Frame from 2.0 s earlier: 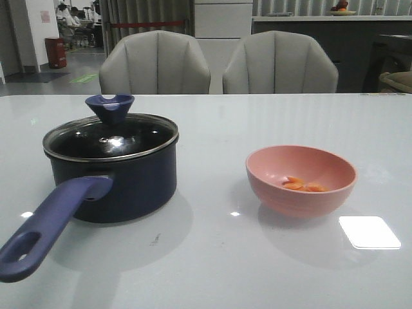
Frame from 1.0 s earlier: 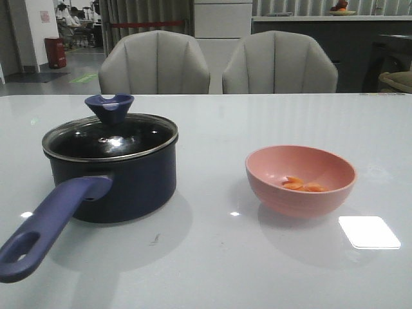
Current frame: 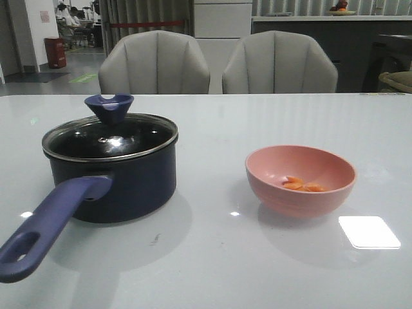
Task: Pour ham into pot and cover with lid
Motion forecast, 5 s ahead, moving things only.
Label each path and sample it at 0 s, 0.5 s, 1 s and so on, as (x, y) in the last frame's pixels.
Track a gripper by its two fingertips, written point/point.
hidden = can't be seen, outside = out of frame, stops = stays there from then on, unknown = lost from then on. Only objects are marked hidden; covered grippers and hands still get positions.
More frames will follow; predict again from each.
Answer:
glass lid with blue knob: (111, 133) (111, 133) (111, 133) (111, 133) (111, 133) (111, 133) (111, 133) (111, 133) (111, 132) (122, 98) (33, 83)
left gripper: outside outside outside outside (63, 55)/(134, 56) (67, 76)/(138, 79) (78, 102)/(148, 104) (81, 118)/(149, 122) (83, 118)/(144, 120) (92, 86)/(150, 84) outside

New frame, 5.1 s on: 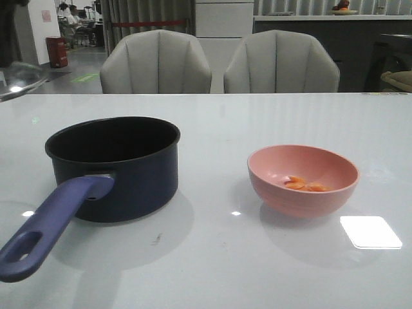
glass lid with blue knob: (10, 82) (3, 175) (4, 186) (5, 196) stops

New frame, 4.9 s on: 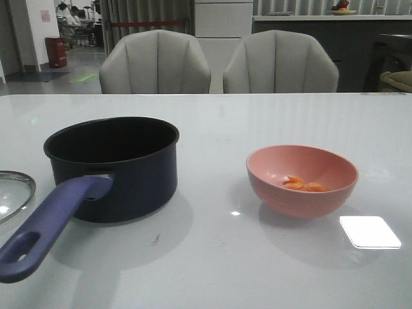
pink bowl: (301, 180) (301, 180) (297, 177) (287, 151) (165, 30) (121, 41) (100, 77) (117, 85) (185, 93) (254, 100) (309, 115)
orange ham slices: (305, 187) (305, 187) (301, 183) (290, 158) (163, 50) (122, 73) (109, 120) hidden hidden hidden hidden
right gripper: outside (333, 138)/(378, 140) (328, 167)/(353, 167) (316, 151)/(333, 151) (198, 24)/(214, 23) (131, 52)/(147, 53) (122, 109)/(135, 109) (144, 118)/(154, 118) (213, 114)/(226, 113) (282, 109)/(298, 109) (338, 113)/(358, 111)

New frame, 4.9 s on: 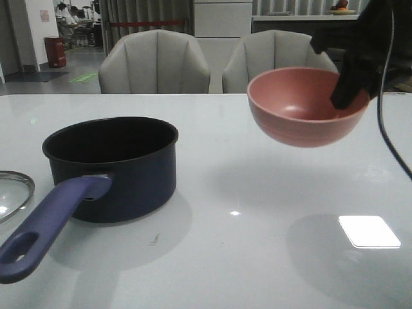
glass lid with blue knob: (5, 196) (5, 196) (5, 196) (5, 196) (5, 196) (5, 196) (5, 196) (5, 196) (5, 196) (5, 196) (6, 184)
pink bowl: (308, 106) (314, 152) (317, 180) stops
right gripper: (337, 106)/(355, 105) (340, 138)/(367, 135) (342, 156)/(374, 153) outside outside outside outside outside outside outside outside

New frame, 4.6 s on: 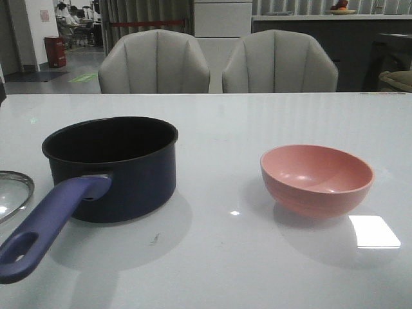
glass lid with blue knob: (5, 196) (6, 181) (7, 165) (8, 149) (48, 134) (89, 119) (107, 119) (111, 129) stops
left gripper: outside outside outside (0, 134)/(1, 141) (31, 119)/(53, 126) (62, 103)/(105, 111) (78, 103)/(129, 111) (83, 113)/(133, 121) (85, 116)/(135, 123) (86, 117)/(136, 124) (84, 114)/(137, 122)

